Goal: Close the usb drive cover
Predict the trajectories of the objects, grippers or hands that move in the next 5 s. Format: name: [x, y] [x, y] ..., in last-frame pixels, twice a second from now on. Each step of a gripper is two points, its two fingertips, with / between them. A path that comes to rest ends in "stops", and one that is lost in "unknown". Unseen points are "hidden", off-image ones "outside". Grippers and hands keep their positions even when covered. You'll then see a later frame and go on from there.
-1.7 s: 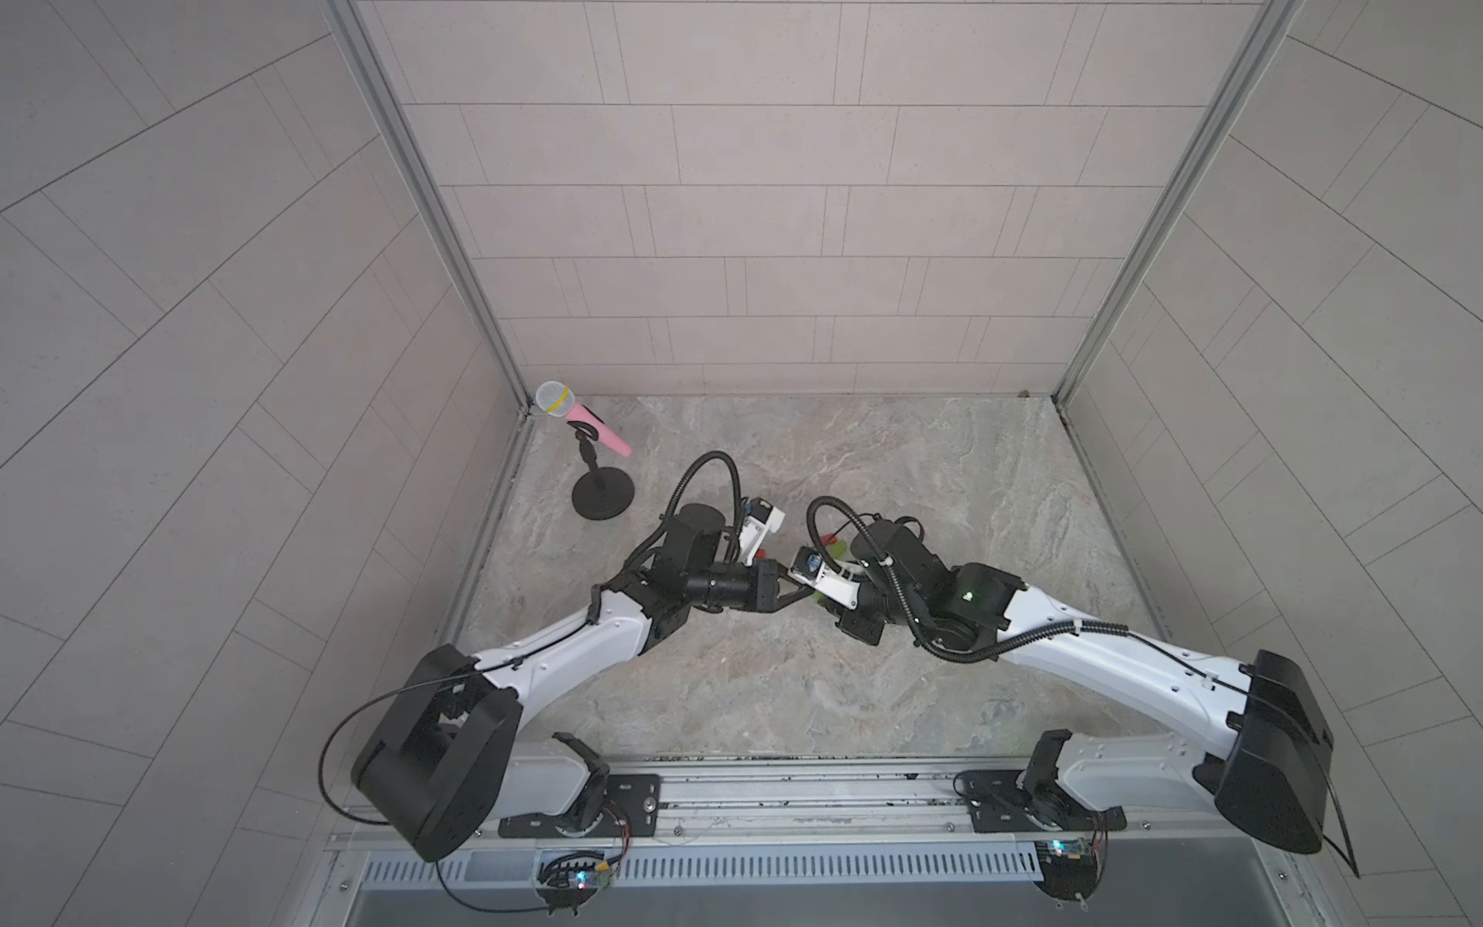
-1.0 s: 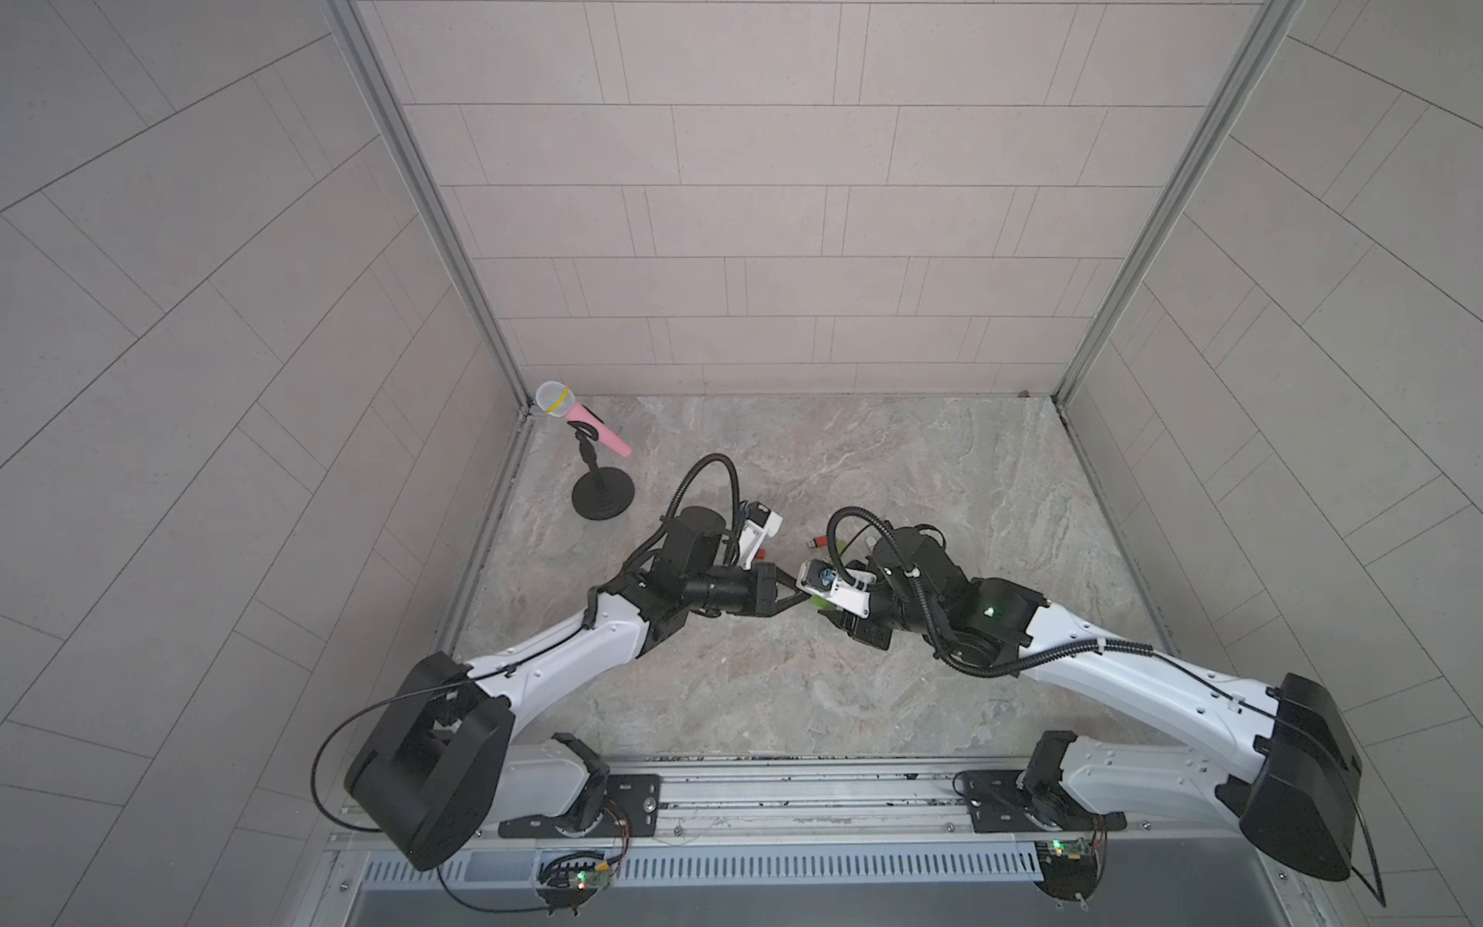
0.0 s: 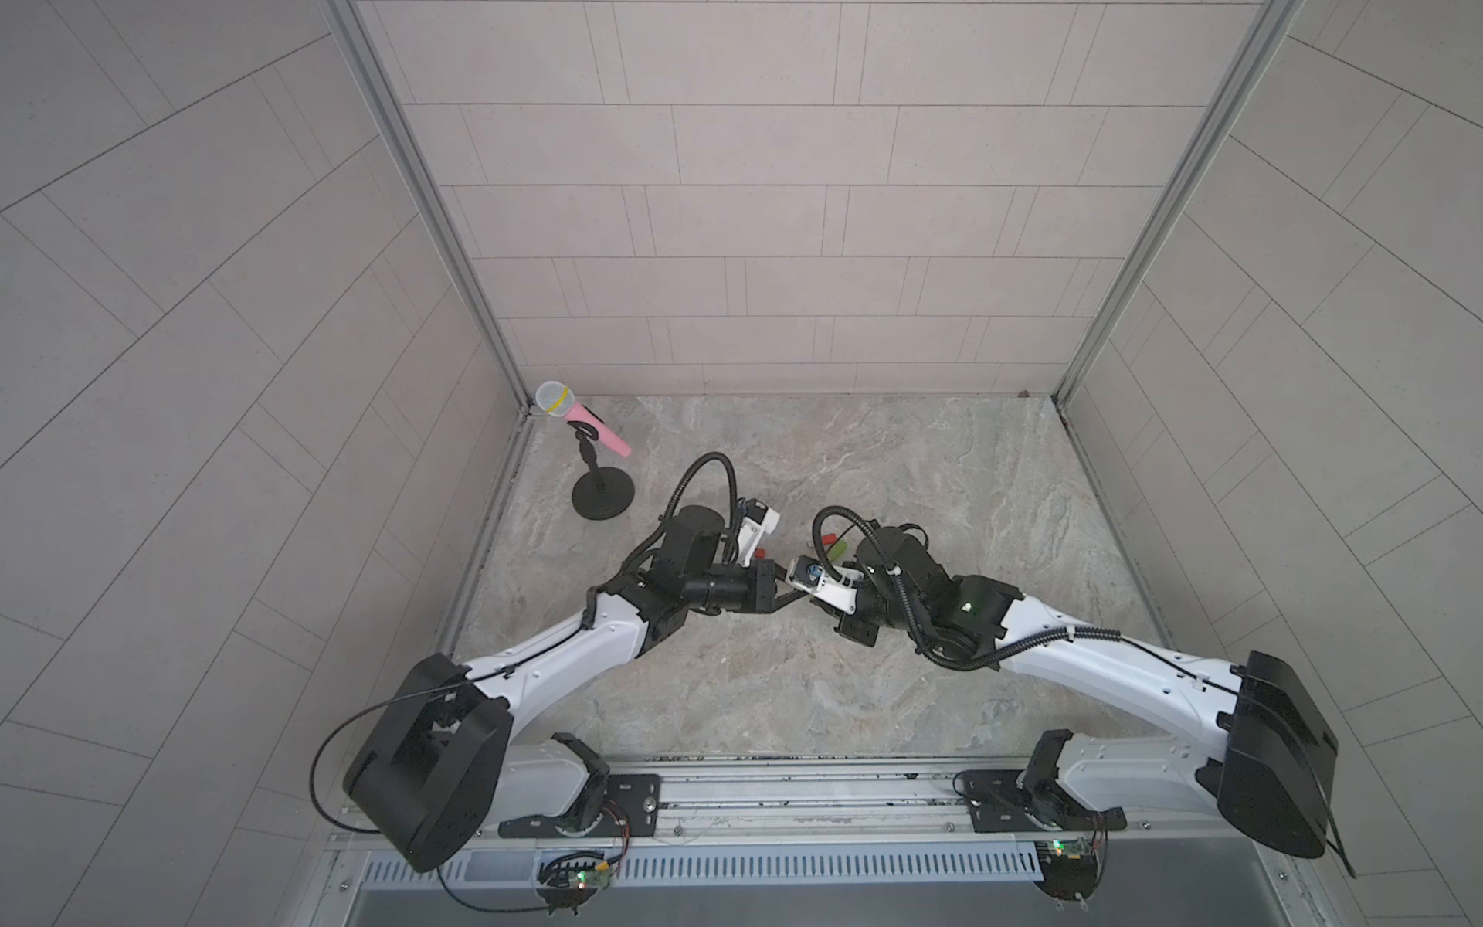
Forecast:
green usb drive: hidden hidden [907, 533] [924, 557] [925, 561] [925, 563] [925, 563] [925, 563] hidden hidden hidden
left gripper: [804, 589]/[804, 596] [795, 573]/[791, 583] [786, 565]/[779, 577] [783, 568]/[779, 579] [781, 568]/[776, 579] [781, 568]/[776, 579] [762, 571]/[756, 584] [718, 572]/[714, 589] [681, 575]/[681, 596] stops
right gripper: [811, 603]/[816, 596] [846, 574]/[853, 567] [902, 542]/[914, 537] [917, 557]/[929, 555] [918, 561]/[931, 558] [915, 563]/[936, 559] [893, 552]/[912, 546] [829, 563]/[845, 554] [767, 582]/[781, 573] [746, 584]/[762, 576] [744, 584]/[756, 577]

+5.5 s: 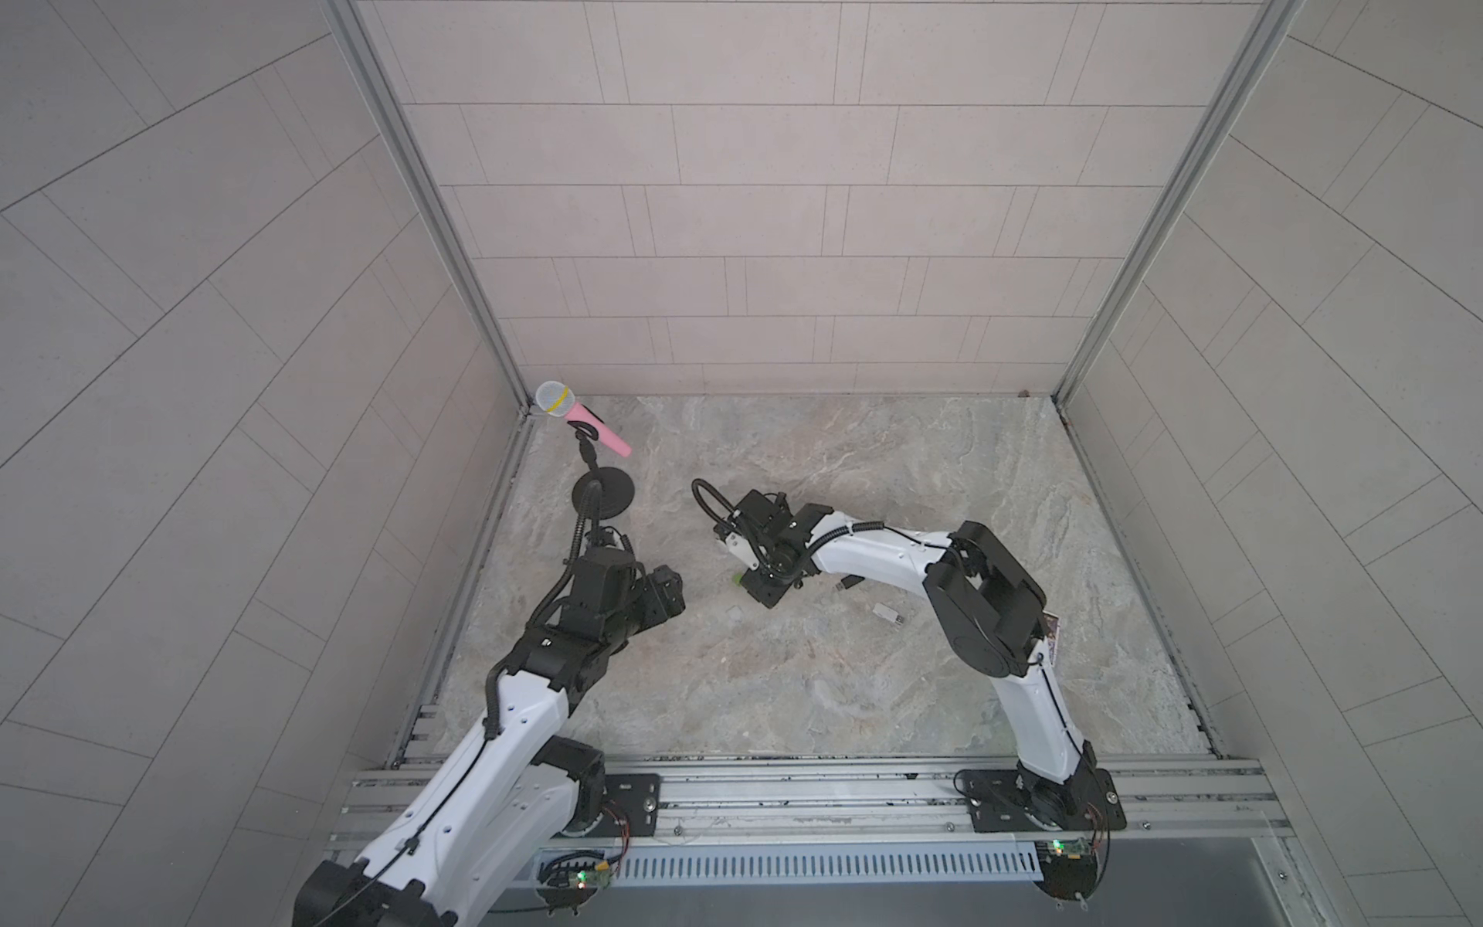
left gripper: [679, 577]/[679, 598] [684, 580]/[684, 600] [687, 581]/[687, 599] [689, 580]/[689, 597] [692, 579]/[692, 596] [690, 579]/[690, 596] [690, 579]/[690, 596] [690, 579]/[690, 596] [706, 581]/[703, 597] [764, 591]/[761, 603] [809, 593]/[805, 603]
right gripper: [751, 586]/[760, 579] [787, 612]/[796, 605] [807, 624]/[818, 614] [817, 625]/[825, 612] [819, 631]/[823, 615] [809, 627]/[812, 612] [806, 625]/[809, 612] [806, 624]/[809, 614] [813, 623]/[815, 614] [822, 607]/[827, 600] [819, 603]/[823, 596]

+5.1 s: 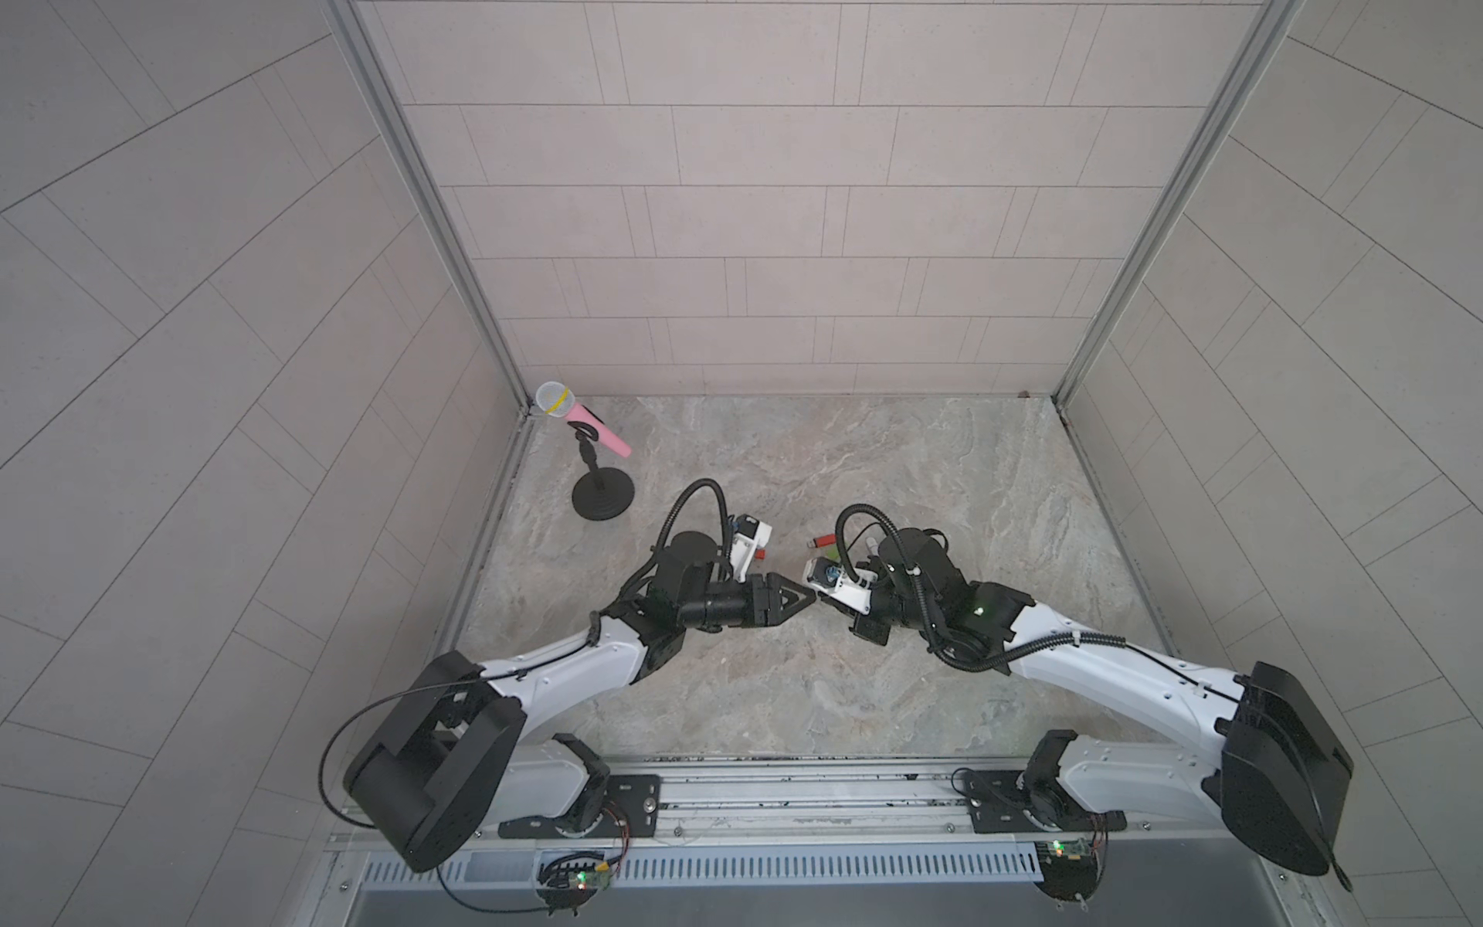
black usb cap: [818, 598] [818, 598] [817, 597] [816, 596] [814, 596] [813, 596] [817, 594] [793, 581] [763, 572] stops
left gripper: [818, 593]/[813, 603] [816, 592]/[813, 601] [816, 591]/[814, 600] [816, 591]/[815, 598] [816, 593]/[816, 598] [816, 593]/[816, 598] [817, 592]/[817, 596] [794, 579]/[794, 583] [765, 570]/[765, 575] [755, 570]/[755, 575] [753, 572]/[753, 577]
right gripper: [818, 603]/[823, 596] [818, 601]/[823, 594] [817, 600]/[822, 593] [816, 600]/[821, 593] [814, 600]/[819, 593] [812, 600]/[818, 592] [816, 600]/[825, 589] [841, 592]/[847, 578] [854, 592]/[856, 576] [843, 586]/[848, 573] [844, 584]/[848, 575]

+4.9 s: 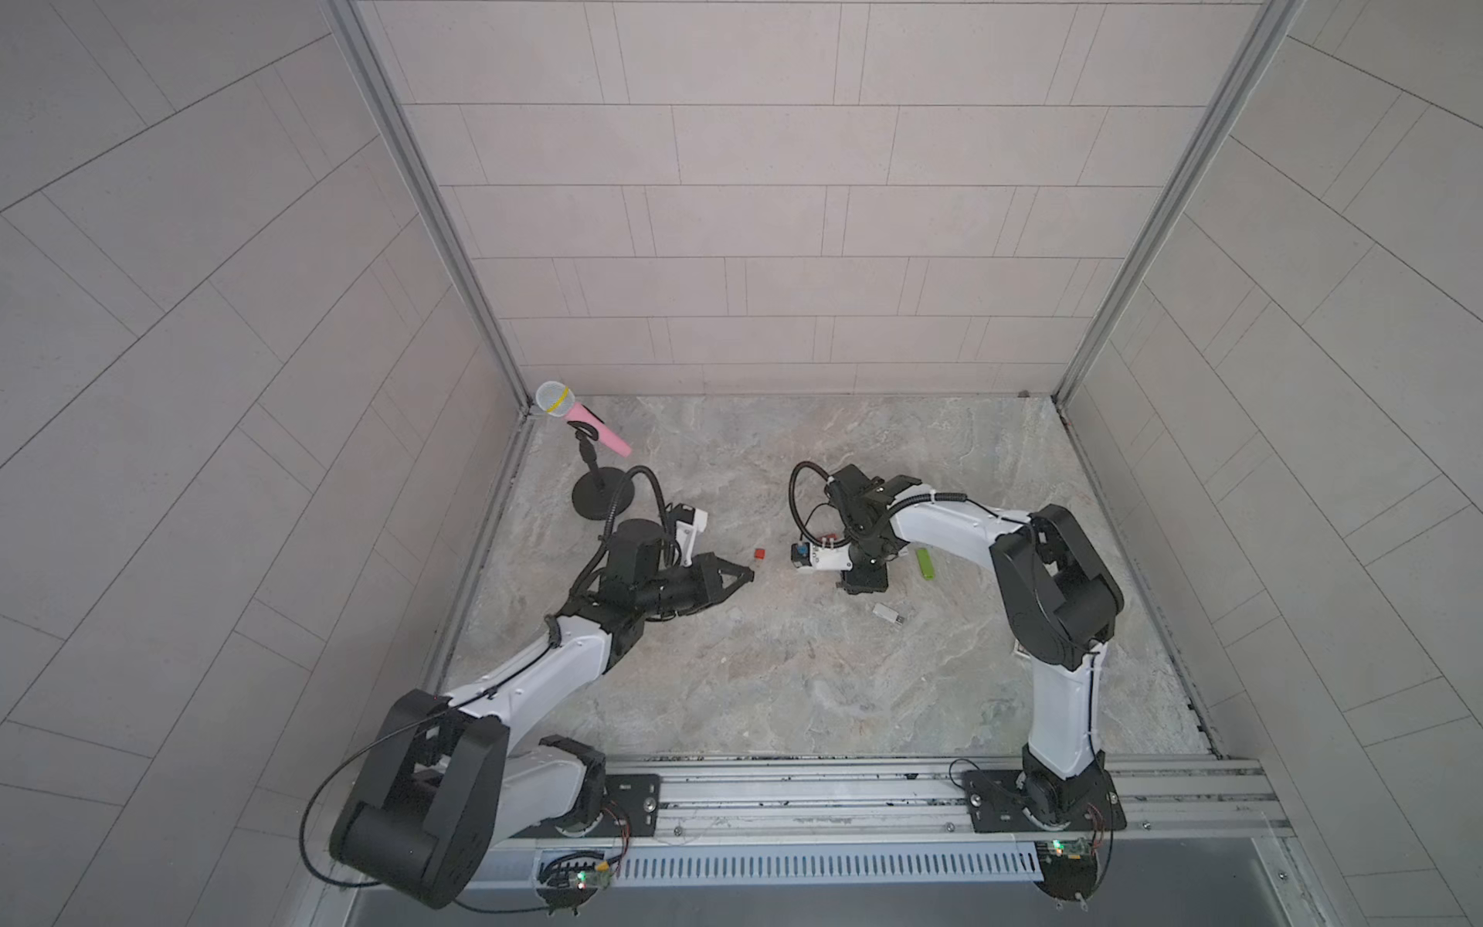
black usb cap: [753, 575] [755, 575] [769, 576] [793, 575] [798, 575] [799, 574] [797, 572] [797, 572] hidden hidden hidden
black usb drive: [850, 579] [852, 583] [848, 588] [832, 587] [815, 587] [810, 583] [809, 581] [809, 579] hidden hidden hidden
left gripper: [753, 572]/[753, 577] [755, 572]/[755, 577] [772, 574]/[772, 578] [794, 572]/[794, 577] [798, 572]/[798, 578] [799, 572]/[799, 578] [797, 570]/[797, 575] [798, 570]/[798, 575] [800, 570]/[800, 577] [801, 570]/[801, 577] [811, 577]/[809, 586]
right gripper: [843, 584]/[848, 575] [845, 587]/[850, 578] [841, 591]/[846, 583] [826, 590]/[830, 583] [810, 590]/[815, 582] [806, 586]/[811, 579] [806, 584]/[811, 577] [806, 584]/[811, 577] [804, 584]/[809, 577] [804, 582]/[809, 575] [843, 575]/[850, 568]

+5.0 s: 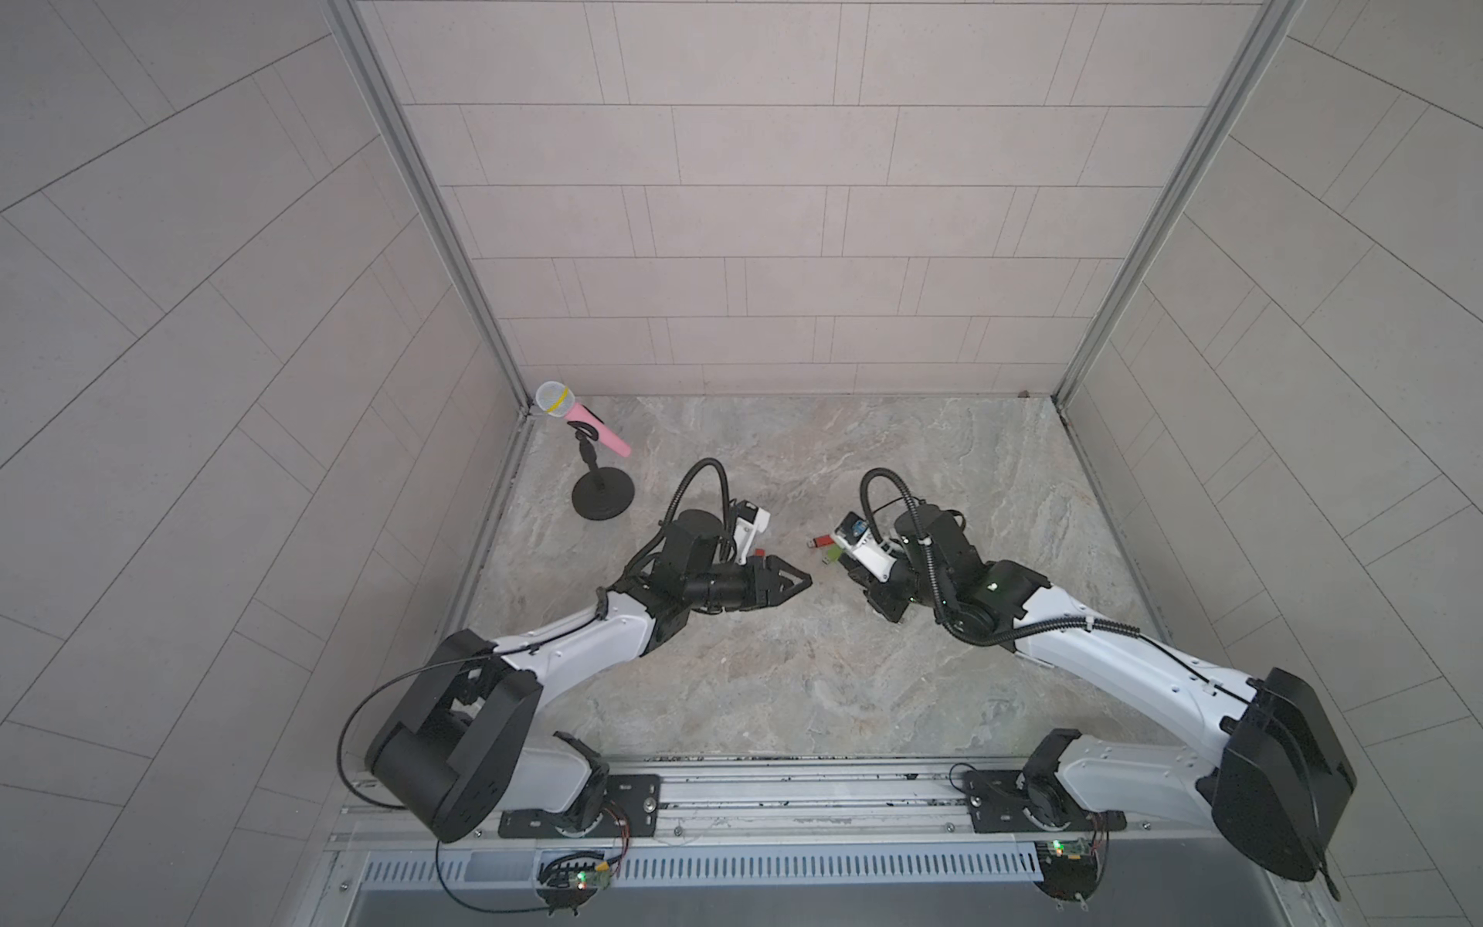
left gripper: [811, 577]/[809, 586] [778, 565]/[774, 579] [738, 566]/[734, 583] [695, 570]/[693, 591] [662, 580]/[667, 601] [639, 587]/[649, 608] [633, 590]/[643, 609] [627, 592]/[636, 611] [634, 591]/[642, 610] [659, 586]/[664, 604] [685, 580]/[686, 599]
right gripper: [843, 575]/[850, 568] [898, 592]/[908, 585] [874, 582]/[887, 574] [832, 565]/[846, 556] [759, 593]/[775, 584] [715, 610]/[731, 601] [713, 612]/[729, 602] [710, 613]/[727, 604] [719, 612]/[735, 603] [744, 607]/[759, 597] [769, 601]/[783, 592]

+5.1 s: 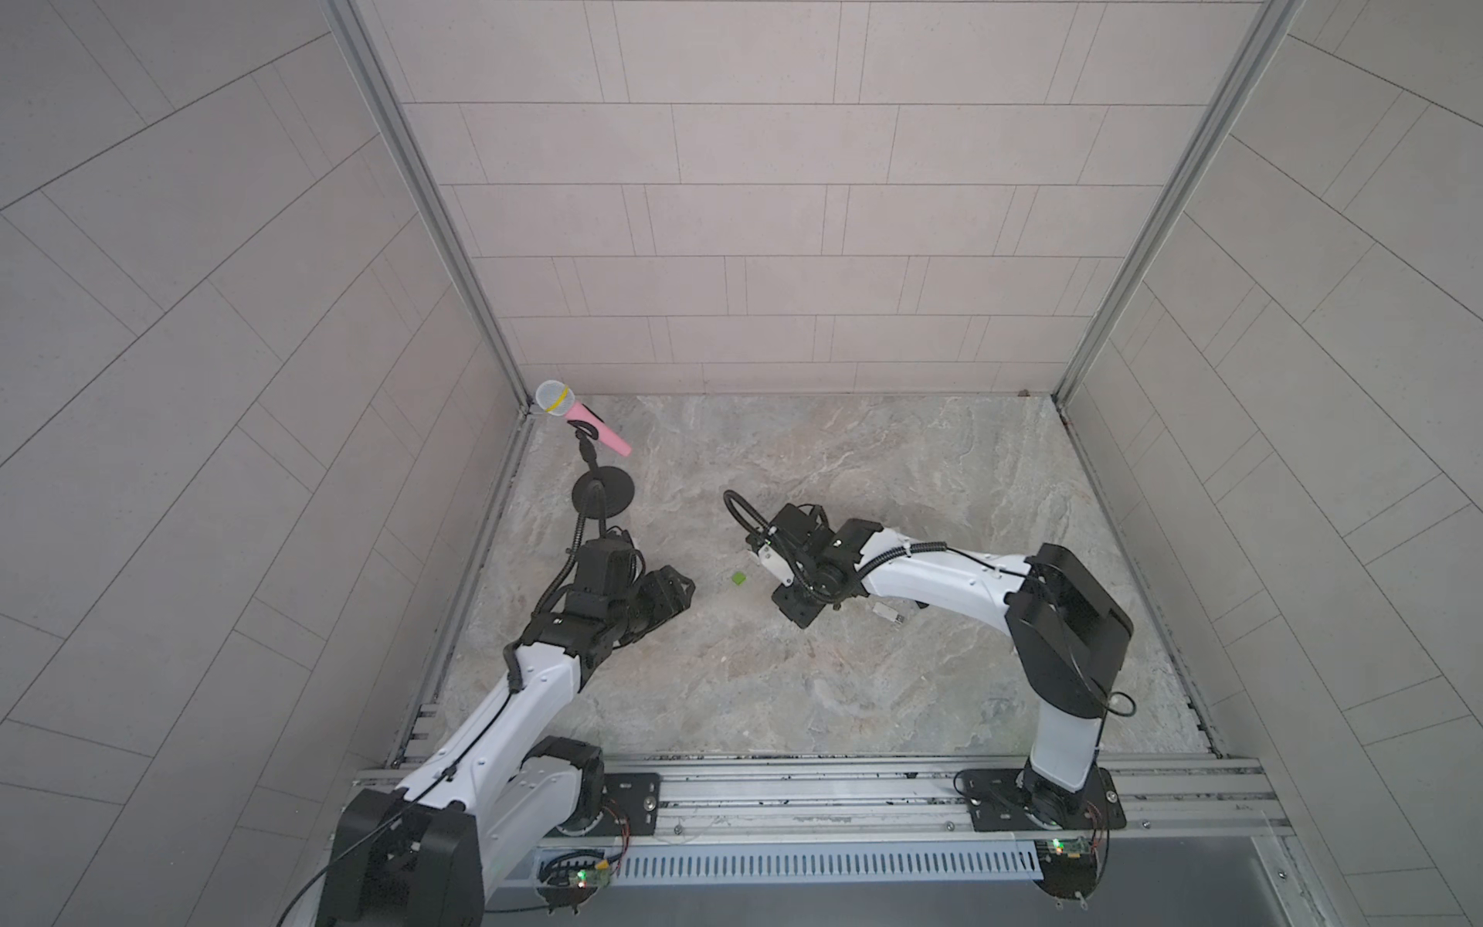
left gripper: [690, 579]/[690, 598] [676, 582]/[676, 603] [674, 582]/[674, 603] [674, 582]/[674, 603] [674, 582]/[674, 603] [677, 582]/[677, 603] [686, 582]/[686, 601] [716, 591]/[714, 605] [757, 612]/[754, 623] [781, 622]/[776, 632] [781, 621]/[776, 630]
right gripper: [774, 600]/[788, 591] [764, 607]/[778, 597] [761, 604]/[774, 596] [762, 602]/[772, 595] [762, 600]/[770, 593] [762, 600]/[769, 593] [766, 606]/[773, 599] [778, 625]/[784, 618] [787, 637]/[792, 630] stops

